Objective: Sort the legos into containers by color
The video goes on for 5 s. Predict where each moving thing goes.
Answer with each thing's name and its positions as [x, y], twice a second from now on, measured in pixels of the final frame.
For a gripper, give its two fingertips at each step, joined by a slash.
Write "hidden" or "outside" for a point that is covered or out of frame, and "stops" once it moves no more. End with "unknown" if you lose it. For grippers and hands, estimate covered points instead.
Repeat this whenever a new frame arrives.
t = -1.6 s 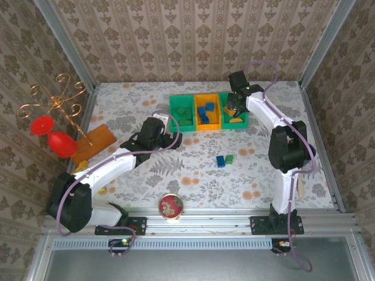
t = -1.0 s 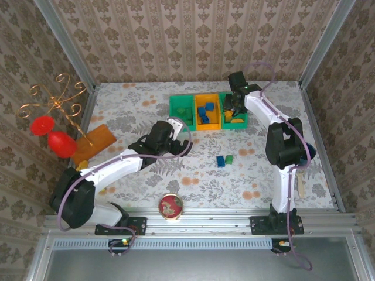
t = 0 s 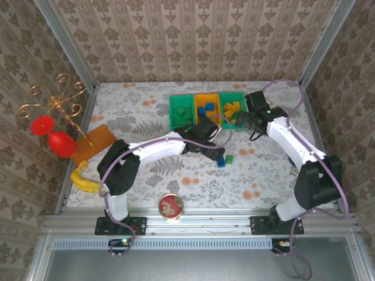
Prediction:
blue lego brick: [220, 161] hidden hidden hidden hidden hidden hidden [209, 116] hidden [210, 117] [210, 117]
robot's left gripper: [202, 141]/[219, 152] [209, 149]/[225, 161] [213, 154]/[227, 167] [208, 153]/[220, 163] [205, 152]/[215, 159] [206, 151]/[213, 155] [205, 146]/[210, 150] [204, 108]/[210, 111] [206, 107]/[211, 110] [205, 105]/[214, 108] [196, 103]/[210, 108]
robot's right gripper: [243, 122]/[264, 128] [247, 123]/[269, 130] [247, 125]/[269, 131] [247, 125]/[268, 132] [246, 125]/[267, 132] [246, 123]/[267, 131] [247, 129]/[268, 136] [247, 136]/[268, 144] [237, 144]/[258, 150] [229, 150]/[250, 155] [227, 154]/[246, 158]

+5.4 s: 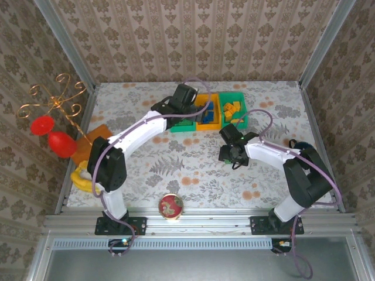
green lego brick: [229, 159] [229, 159] hidden hidden hidden hidden hidden hidden hidden [178, 117] [178, 117]
robot's left gripper: [180, 105]/[200, 110] [165, 117]/[186, 121] [154, 126]/[175, 127] [150, 127]/[171, 126] [150, 126]/[171, 125] [147, 129]/[168, 127] [142, 133]/[163, 128] [140, 134]/[161, 130] [138, 134]/[159, 129] [136, 135]/[156, 131] [127, 136]/[149, 135]
robot's right gripper: [225, 158]/[240, 161] [222, 158]/[236, 161] [221, 159]/[233, 161] [222, 160]/[231, 161] [219, 160]/[225, 160] [213, 152]/[218, 152] [193, 126]/[198, 126] [178, 114]/[184, 113] [176, 116]/[187, 113] [190, 117]/[207, 114] [220, 126]/[242, 124]

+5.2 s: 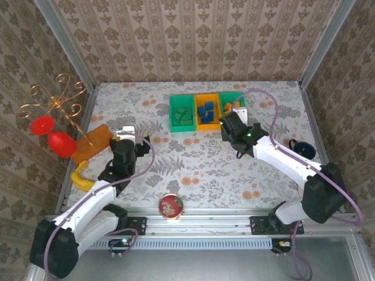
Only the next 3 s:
robot's left gripper: [120, 136]/[143, 135] [106, 138]/[129, 135] [112, 135]/[133, 135] [119, 134]/[138, 137] [116, 132]/[135, 133] stops
robot's right gripper: [230, 129]/[253, 128] [250, 130]/[272, 130] [257, 125]/[279, 128] [259, 127]/[280, 130] [255, 131]/[276, 133] [250, 128]/[270, 128] [250, 129]/[269, 129]

